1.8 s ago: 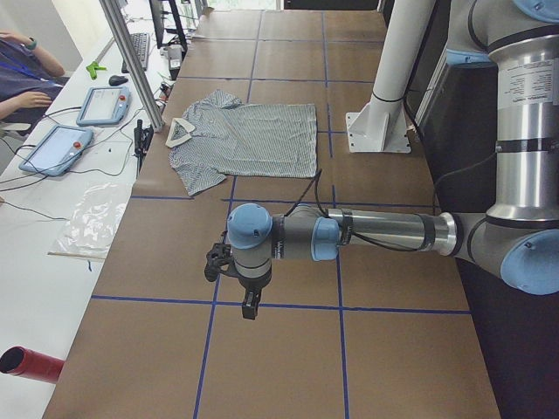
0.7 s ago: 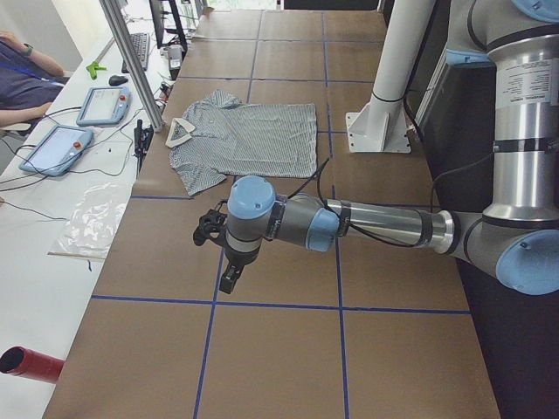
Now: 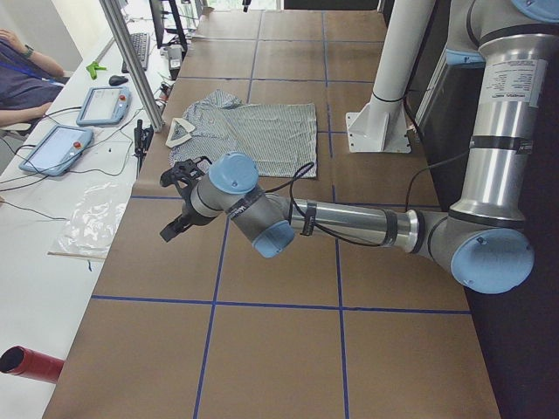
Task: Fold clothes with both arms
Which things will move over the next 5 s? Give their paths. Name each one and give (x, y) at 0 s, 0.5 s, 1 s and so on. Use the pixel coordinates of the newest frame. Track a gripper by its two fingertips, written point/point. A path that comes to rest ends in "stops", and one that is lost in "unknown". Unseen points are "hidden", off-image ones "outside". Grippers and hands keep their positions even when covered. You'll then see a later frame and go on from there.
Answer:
robot's right gripper: (241, 17)/(241, 11) (220, 54)/(224, 48) (213, 81)/(218, 76) (215, 88)/(219, 83) (216, 92)/(220, 87) (217, 92)/(220, 89) (217, 90)/(217, 90) (215, 88)/(215, 88) (213, 97)/(213, 97) (211, 105)/(211, 105) (211, 108)/(211, 108)

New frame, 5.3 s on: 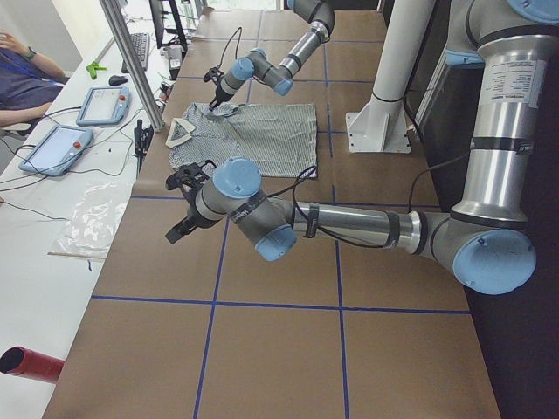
robot's left gripper: (174, 237)/(200, 219) (174, 238)/(200, 219) (176, 215)/(196, 195) (181, 185)/(196, 167) (189, 187)/(195, 170) (189, 193)/(192, 181) (187, 194)/(190, 184) (189, 196)/(192, 187) (191, 197)/(193, 188) (192, 190)/(192, 189) (191, 167)/(191, 167)
robot's right gripper: (211, 110)/(213, 108) (205, 109)/(214, 99) (210, 86)/(216, 74) (220, 52)/(221, 42) (232, 33)/(231, 25) stops

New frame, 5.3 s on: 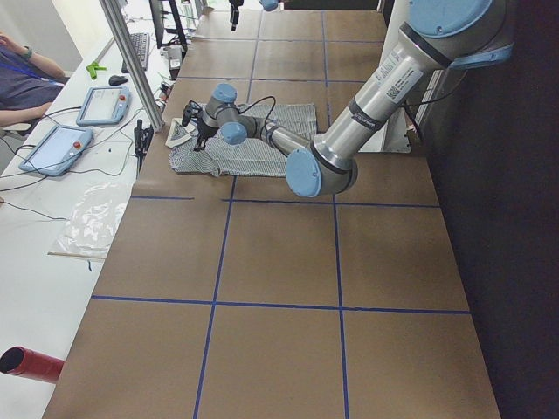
robot's left gripper: (196, 152)/(196, 152) (205, 142)/(205, 142) (207, 139)/(211, 129) (220, 137)/(228, 122) (240, 145)/(248, 128) (274, 159)/(279, 141) (298, 172)/(299, 161) (308, 177)/(308, 167) (311, 177)/(311, 169) stops
robot's right gripper: (234, 31)/(232, 23) (234, 31)/(233, 23) (234, 31)/(232, 23) (238, 40)/(239, 34) (268, 59)/(272, 54) (301, 77)/(305, 72) (305, 80)/(310, 75) stops

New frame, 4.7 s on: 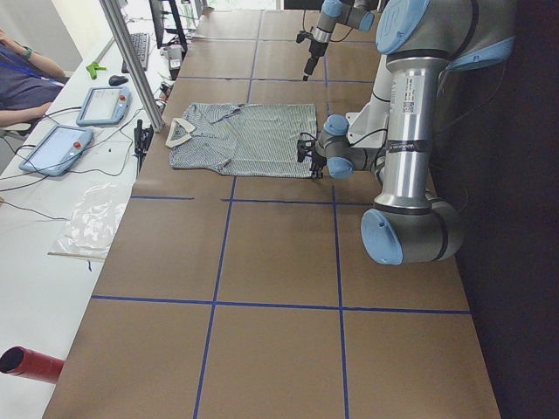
striped polo shirt: (245, 140) (245, 140) (245, 140) (245, 140) (245, 139) (245, 139) (245, 139) (246, 138) (253, 137) (260, 135) (266, 134)
robot's left gripper: (312, 178)/(312, 170) (311, 177)/(311, 173) (312, 174)/(312, 174) (312, 170)/(312, 169) (312, 167)/(312, 167) (312, 166)/(312, 166) (312, 165)/(312, 165) (313, 164)/(313, 163) (316, 152)/(316, 152) (338, 120)/(338, 120) (317, 118)/(317, 118)
robot's right gripper: (304, 80)/(309, 75) (305, 80)/(309, 75) (306, 85)/(311, 80) (308, 97)/(312, 92) (308, 104)/(312, 98) (309, 107)/(312, 101) (309, 107)/(312, 102) (310, 105)/(310, 105) (312, 91)/(312, 91) (326, 54)/(326, 54) (312, 55)/(312, 55)

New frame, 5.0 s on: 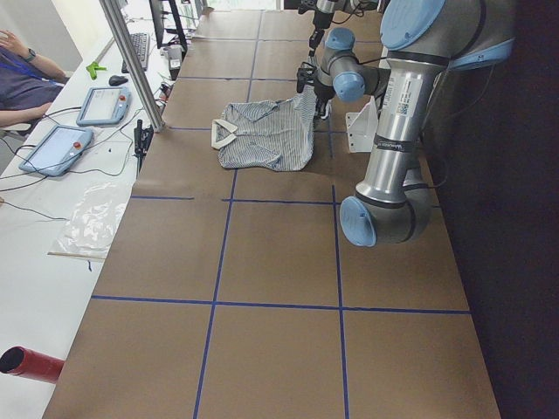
striped polo shirt: (266, 134) (263, 134) (259, 135) stops
robot's left gripper: (320, 118)/(320, 117) (272, 125)/(272, 125) (242, 141)/(242, 141) (229, 157)/(229, 157) (228, 164)/(228, 164) (227, 167)/(230, 162) (231, 165)/(239, 151) (249, 166)/(257, 150) (265, 168)/(270, 151) (279, 170)/(280, 158) (284, 171)/(286, 160)
robot's right gripper: (314, 55)/(314, 55) (275, 57)/(276, 57) (245, 76)/(246, 76) (235, 92)/(235, 92) (235, 94)/(235, 94) (232, 97)/(238, 91) (235, 92)/(242, 83) (240, 85)/(245, 76) (241, 82)/(246, 74) stops

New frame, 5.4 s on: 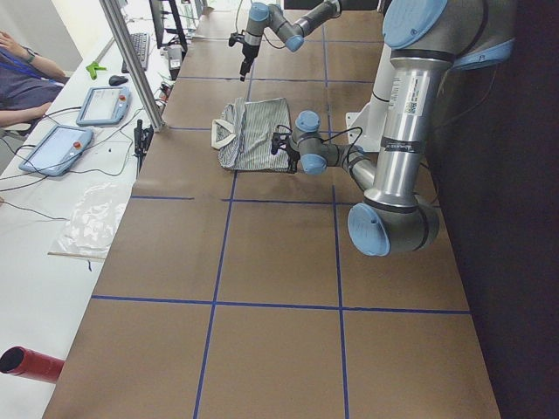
striped polo shirt: (255, 135) (255, 135) (255, 135) (255, 135) (253, 137) (248, 144) (240, 150) (230, 157) (223, 161) stops
robot's left gripper: (290, 171)/(290, 162) (291, 171)/(291, 163) (291, 172)/(291, 164) (291, 170)/(291, 165) (291, 169)/(291, 168) (269, 181)/(269, 181) (215, 194)/(216, 193) (178, 198)/(178, 198) (169, 204)/(177, 197) (168, 203)/(183, 189) (168, 201)/(183, 188)
robot's right gripper: (242, 81)/(247, 72) (242, 80)/(247, 72) (243, 81)/(248, 72) (243, 81)/(248, 72) (243, 81)/(248, 73) (243, 81)/(248, 73) (243, 81)/(248, 73) (242, 81)/(247, 73) (240, 87)/(247, 79) (225, 108)/(235, 103) (224, 125)/(232, 122)

